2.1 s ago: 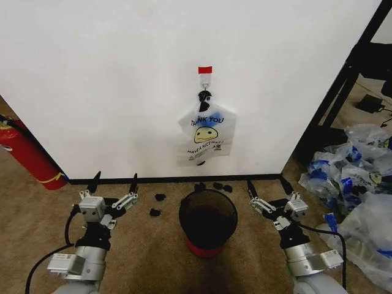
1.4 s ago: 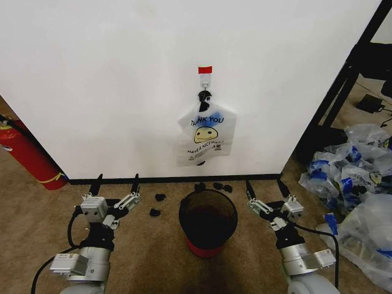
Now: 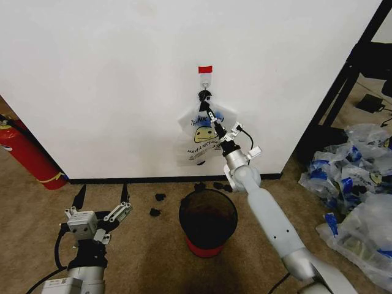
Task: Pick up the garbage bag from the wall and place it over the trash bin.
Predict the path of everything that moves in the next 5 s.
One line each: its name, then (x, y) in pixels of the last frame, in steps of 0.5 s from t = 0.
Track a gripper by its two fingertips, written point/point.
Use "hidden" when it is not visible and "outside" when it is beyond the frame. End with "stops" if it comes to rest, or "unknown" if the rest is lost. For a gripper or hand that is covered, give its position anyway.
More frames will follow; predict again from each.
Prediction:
robot's right gripper: (212, 112)/(208, 106) (209, 113)/(205, 107) (206, 111)/(202, 106) (206, 109)/(203, 105) (204, 101)/(202, 99) (202, 104)/(202, 104) (203, 108)/(203, 108) (208, 110)/(202, 108) (210, 109)/(203, 108) (210, 106)/(206, 105) (211, 105)/(204, 104)

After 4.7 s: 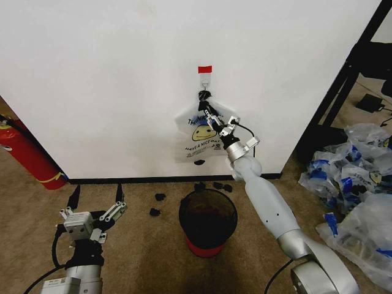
robot's right gripper: (211, 105)/(205, 104) (210, 107)/(204, 106) (212, 106)/(206, 105) (209, 106)/(205, 105) (206, 103)/(202, 102) (205, 105)/(201, 104) (205, 102)/(200, 101) (204, 102)/(204, 102) (205, 110)/(205, 110) (204, 109)/(200, 110) (207, 111)/(194, 120)

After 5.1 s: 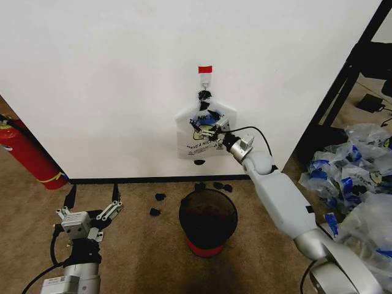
robot's right gripper: (209, 111)/(193, 123) (210, 109)/(196, 110) (206, 107)/(194, 103) (203, 105)/(191, 102) (204, 105)/(192, 103) (202, 111)/(190, 108) (202, 109)/(190, 107) (201, 106)/(189, 104) (201, 106)/(189, 103) (207, 108)/(196, 104) (204, 105)/(200, 103)

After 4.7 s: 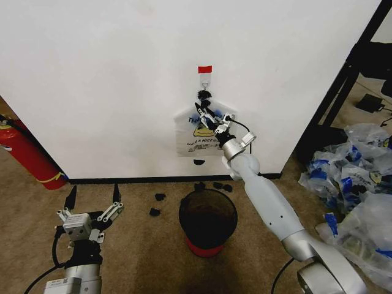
robot's left gripper: (76, 187)/(113, 183) (76, 187)/(113, 183) (77, 187)/(115, 184) (76, 187)/(114, 183) (76, 188)/(114, 184) (78, 188)/(115, 184) (78, 189)/(115, 185) (77, 189)/(114, 185) (75, 188)/(113, 184) (76, 186)/(114, 182) (86, 182)/(122, 179)
robot's right gripper: (207, 106)/(198, 103) (205, 105)/(203, 104) (207, 105)/(207, 105) (205, 110)/(205, 110) (209, 110)/(206, 106) (208, 110)/(205, 105) (207, 112)/(204, 106) (206, 106)/(205, 104) (206, 105)/(206, 105) (208, 118)/(208, 118) (218, 165)/(218, 165)

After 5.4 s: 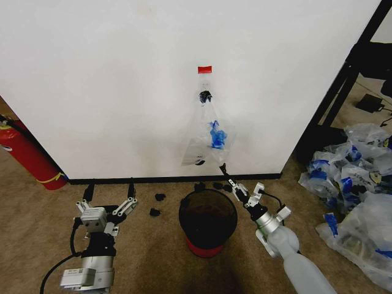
translucent plastic bag with smiley print: (209, 138) (212, 140) (213, 145) (215, 147) (211, 146) (209, 147) stops
robot's right gripper: (227, 173)/(227, 173) (232, 181)/(232, 181) (234, 195)/(234, 195) (237, 190)/(237, 190) (254, 186)/(247, 195) (262, 147)/(248, 169) (245, 155)/(234, 175) (245, 154)/(239, 162) (250, 155)/(250, 155) (241, 159)/(239, 162) (232, 151)/(224, 164)

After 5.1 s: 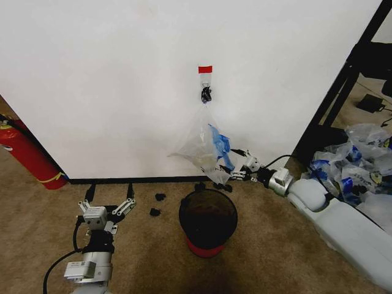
translucent plastic bag with smiley print: (207, 147) (207, 147) (209, 146) (210, 144) (212, 143) (210, 141) (209, 141) (209, 139) (210, 140) stops
robot's left gripper: (95, 182)/(128, 181) (96, 183)/(128, 181) (96, 183)/(129, 181) (139, 145)/(172, 160) (181, 138)/(201, 159) (195, 141)/(217, 155) (201, 137)/(216, 156) (204, 133)/(217, 151) (189, 130)/(203, 148) (188, 131)/(199, 145) (196, 133)/(200, 137)
robot's right gripper: (232, 150)/(222, 165) (230, 154)/(222, 166) (233, 159)/(232, 160) (235, 147)/(235, 147) (234, 146)/(234, 146) (227, 143)/(227, 143) (228, 142)/(228, 142) (225, 140)/(225, 140) (229, 140)/(229, 140) (233, 143)/(233, 143) (234, 146)/(234, 146)

